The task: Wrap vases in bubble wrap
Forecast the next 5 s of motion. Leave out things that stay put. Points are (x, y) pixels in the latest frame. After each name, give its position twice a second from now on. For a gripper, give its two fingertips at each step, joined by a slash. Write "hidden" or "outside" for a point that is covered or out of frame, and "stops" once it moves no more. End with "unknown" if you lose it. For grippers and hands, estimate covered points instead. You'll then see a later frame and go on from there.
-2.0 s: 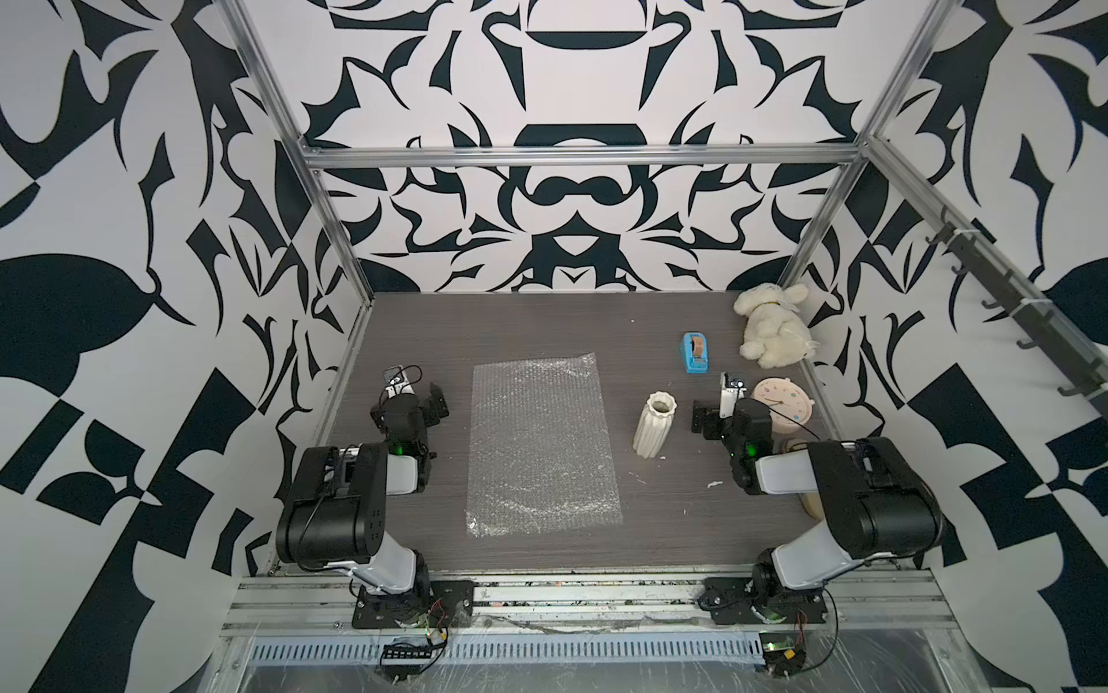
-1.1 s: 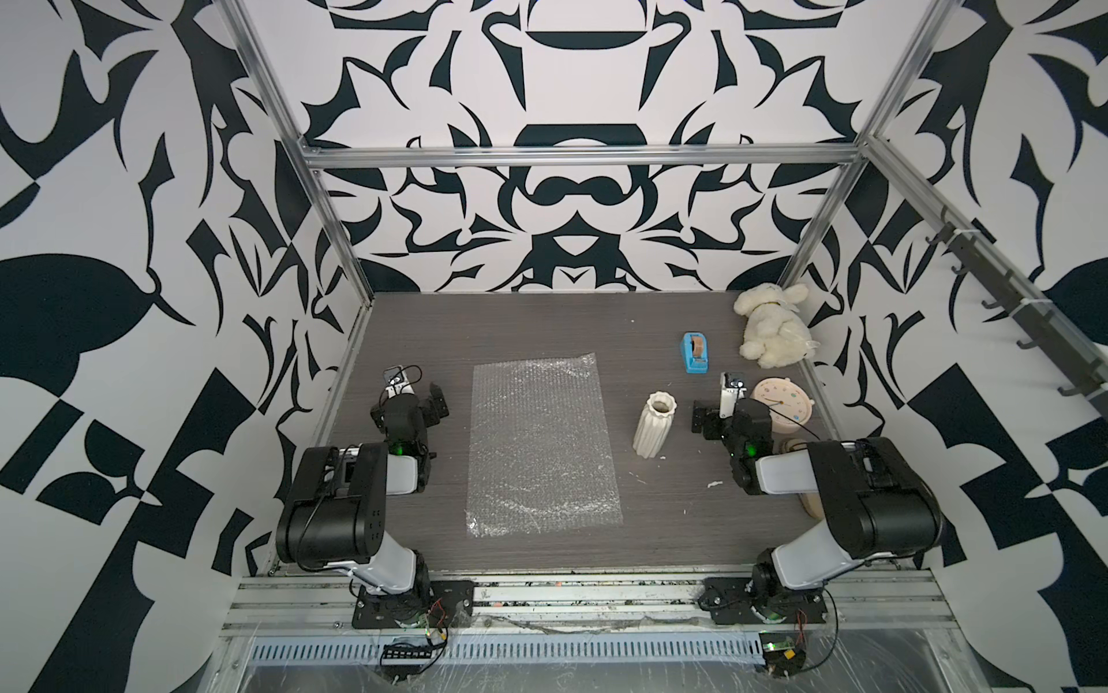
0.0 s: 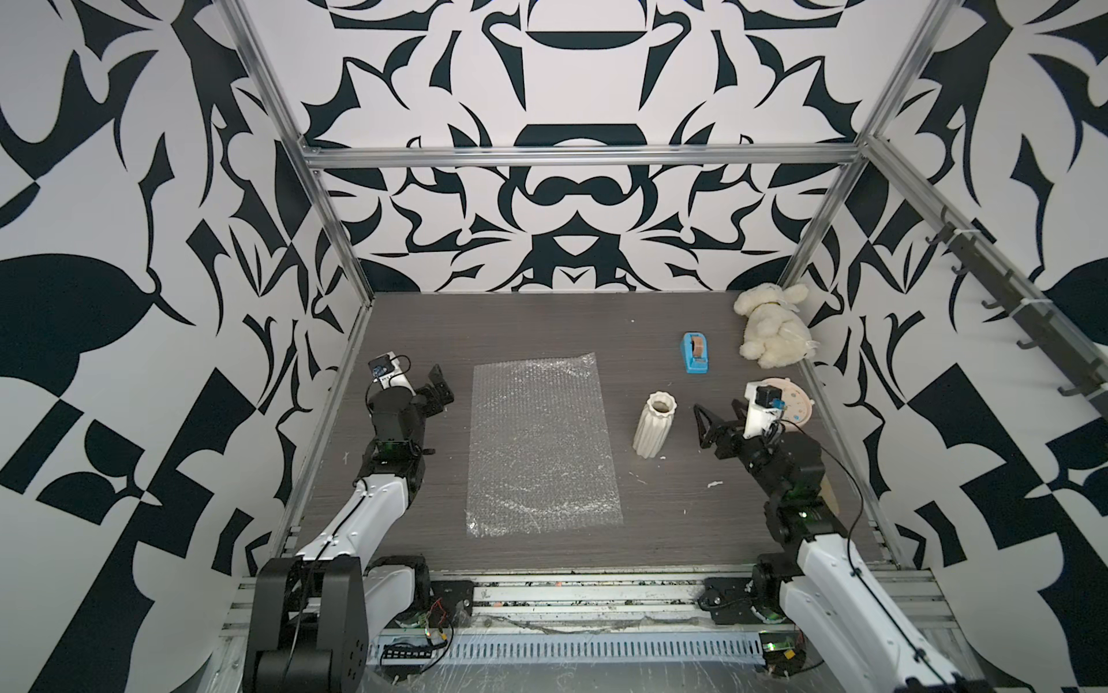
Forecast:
white ribbed vase: (654, 424) (654, 424) (654, 424) (653, 424) (640, 417) (610, 423) (578, 446) (550, 467) (547, 476) stops
robot's left gripper: (394, 384)/(436, 366) (405, 391)/(445, 374) (409, 390)/(448, 373) (415, 392)/(452, 375) (416, 410)/(449, 385) (428, 453)/(457, 420) (426, 474)/(449, 436) stops
robot's right gripper: (696, 406)/(731, 402) (669, 441)/(701, 427) (645, 452)/(677, 433) (633, 433)/(662, 412) (628, 426)/(647, 408) (574, 436)/(586, 408) (550, 468)/(553, 439) (543, 484)/(541, 454) (537, 505)/(535, 467) (544, 499)/(543, 470) (542, 497)/(541, 469)

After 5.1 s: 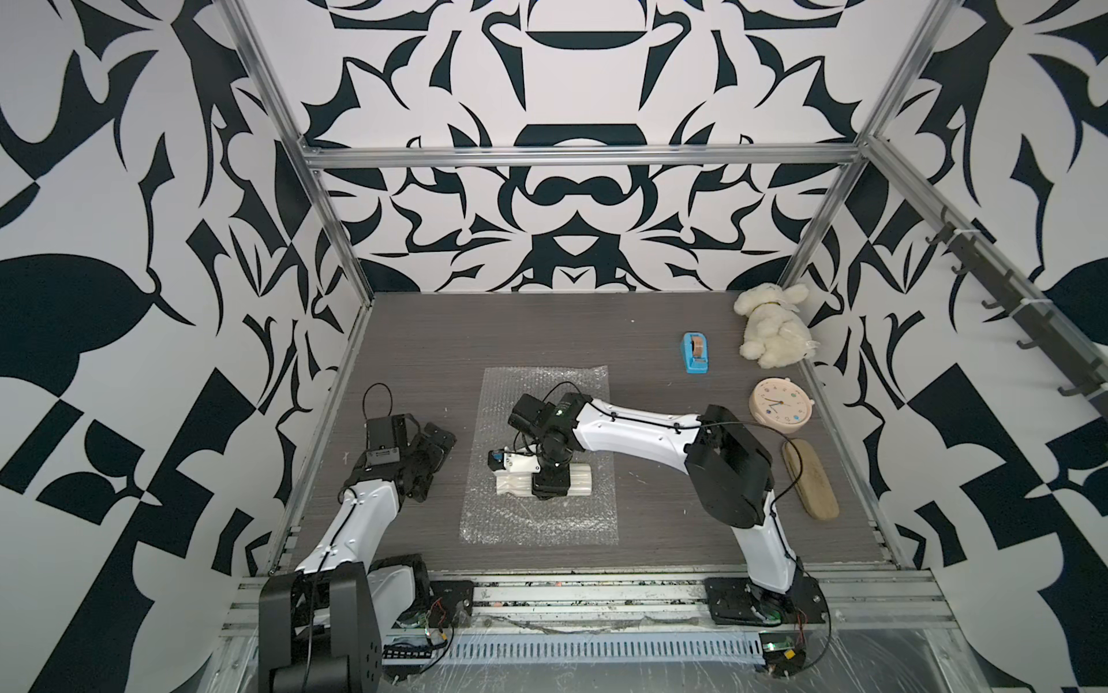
robot's left gripper: (431, 475)/(453, 436) (434, 476)/(454, 437) (438, 475)/(458, 437) (450, 477)/(472, 440) (450, 493)/(475, 454) (448, 494)/(474, 455) (448, 491)/(472, 451) (448, 483)/(472, 443) (447, 490)/(473, 450) (450, 542)/(480, 510) (465, 530)/(474, 519)
robot's right gripper: (542, 496)/(541, 469) (542, 491)/(544, 463) (541, 497)/(542, 462) (546, 485)/(549, 446) (557, 551)/(558, 513) (576, 550)/(578, 523) (574, 537)/(574, 536) (563, 501)/(563, 501) (565, 495)/(565, 495) (568, 505)/(568, 505) (567, 503)/(567, 503)

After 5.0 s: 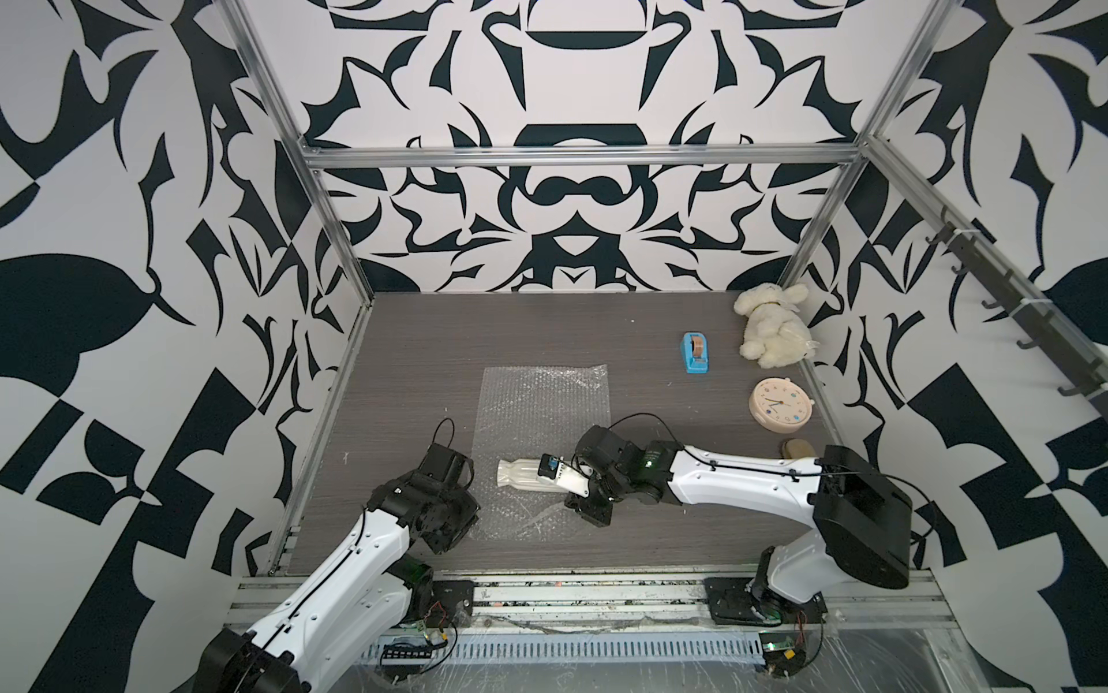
clear bubble wrap sheet: (540, 452) (540, 452) (540, 452) (541, 449) (542, 443) (542, 433) stops
robot's left gripper: (466, 528)/(474, 519) (458, 534)/(481, 512) (454, 539)/(473, 520) (472, 524)/(472, 523) (485, 483)/(485, 482) (476, 465)/(476, 464) (476, 466)/(476, 466) (469, 456)/(483, 429) (506, 489)/(528, 455) (512, 485)/(534, 450) (516, 478)/(536, 445)
robot's right gripper: (567, 503)/(567, 503) (568, 503)/(568, 502) (568, 501)/(568, 501) (570, 497)/(570, 497) (568, 505)/(571, 490) (563, 514)/(568, 479) (559, 475)/(559, 472) (558, 462)/(558, 461) (557, 453)/(558, 452) (558, 454)/(560, 448) (572, 455)/(583, 422)

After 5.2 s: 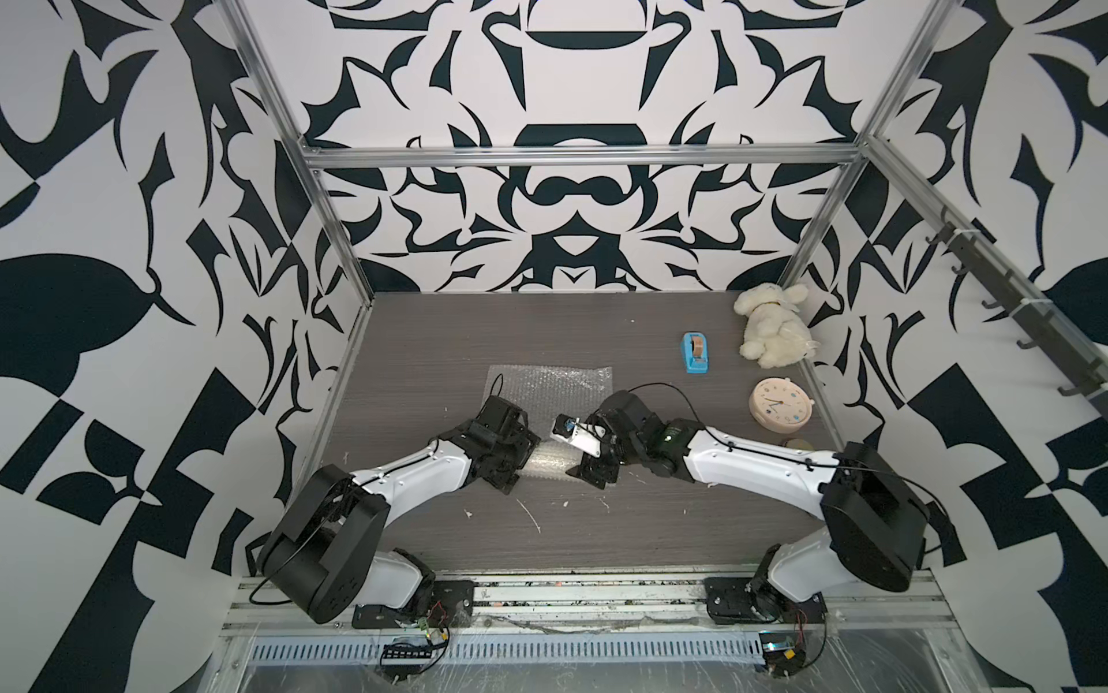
white ribbed vase: (544, 459) (541, 458) (544, 453) (551, 447) (558, 443) (564, 438) (564, 445) (557, 442) (555, 437) (556, 428) (566, 424)
clear bubble wrap sheet: (547, 426) (552, 426) (558, 423) (565, 419) (570, 417) (576, 416) (587, 421) stops
robot's left gripper: (516, 476)/(536, 443) (513, 472)/(532, 442) (504, 456)/(530, 419) (512, 460)/(538, 428) (529, 451)/(550, 425) (541, 440)/(560, 420) (535, 438)/(558, 420) (535, 439)/(558, 422) (531, 444)/(557, 421) (520, 427)/(550, 397) (528, 427)/(555, 398)
robot's right gripper: (568, 471)/(578, 435) (565, 481)/(573, 449) (565, 474)/(575, 451) (566, 465)/(577, 451) (570, 459)/(581, 448) (576, 460)/(590, 446) (578, 446)/(600, 422) (559, 466)/(584, 439) (564, 465)/(583, 445) (568, 455)/(585, 441) (577, 447)/(591, 441)

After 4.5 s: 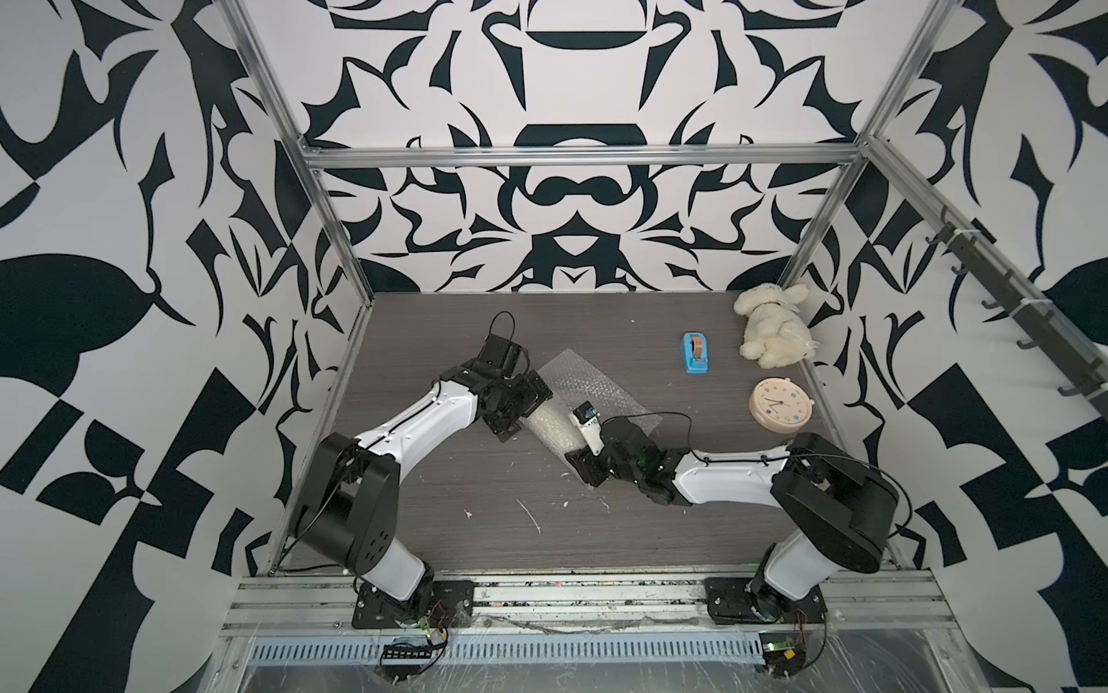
white ribbed vase: (556, 428) (566, 424) (570, 426) (573, 428) (570, 431) (566, 433) (564, 430) (576, 419) (583, 426) (589, 433) (589, 434)
robot's left gripper: (520, 427)/(550, 397) (528, 427)/(555, 398) (540, 429)/(565, 407) (547, 425)/(570, 408) (542, 426)/(567, 410) (543, 428)/(567, 412) (538, 432)/(568, 409) (538, 423)/(567, 397) (553, 426)/(580, 402) stops
robot's right gripper: (568, 455)/(585, 441) (577, 447)/(591, 441) (579, 445)/(592, 442) (588, 448)/(610, 438) (599, 447)/(628, 428) (567, 466)/(594, 438) (575, 459)/(595, 440) (589, 448)/(607, 438) (588, 445)/(604, 440) (598, 438)/(621, 428) (624, 409)/(646, 406)

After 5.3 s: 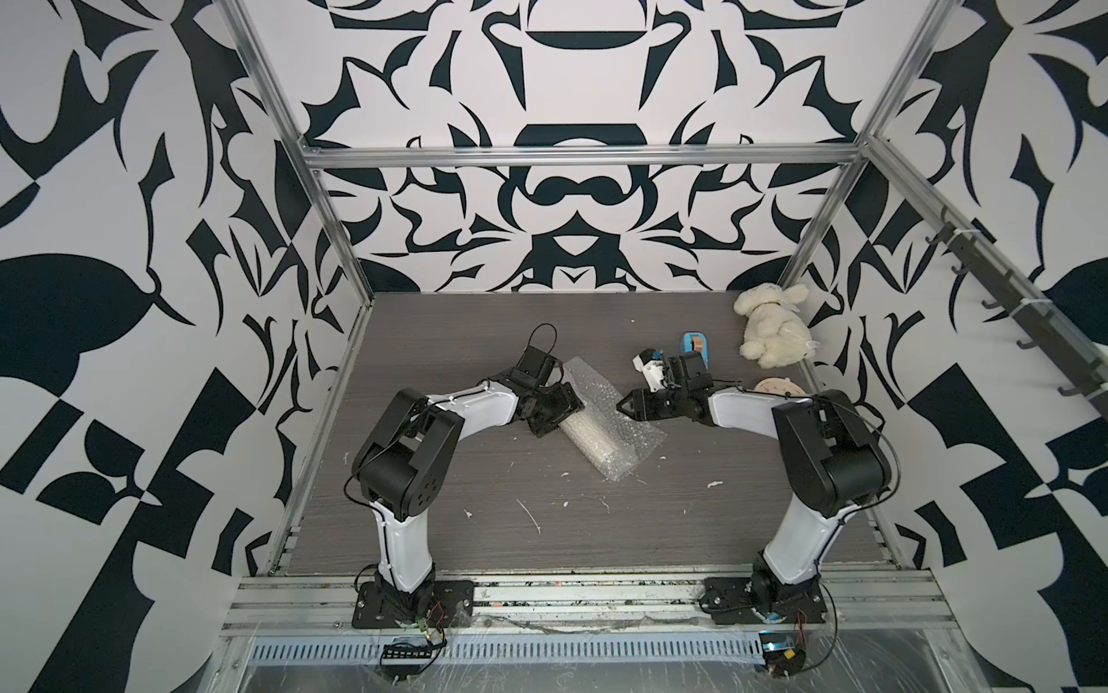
robot's right gripper: (617, 407)/(630, 406) (617, 408)/(627, 407) (616, 403)/(626, 401) (613, 399)/(613, 399) (593, 416)/(594, 416) (593, 422)/(593, 422) (586, 422)/(587, 421) (581, 420)/(585, 419) (595, 428)/(606, 424) (606, 458)/(612, 455) (594, 470)/(600, 466)

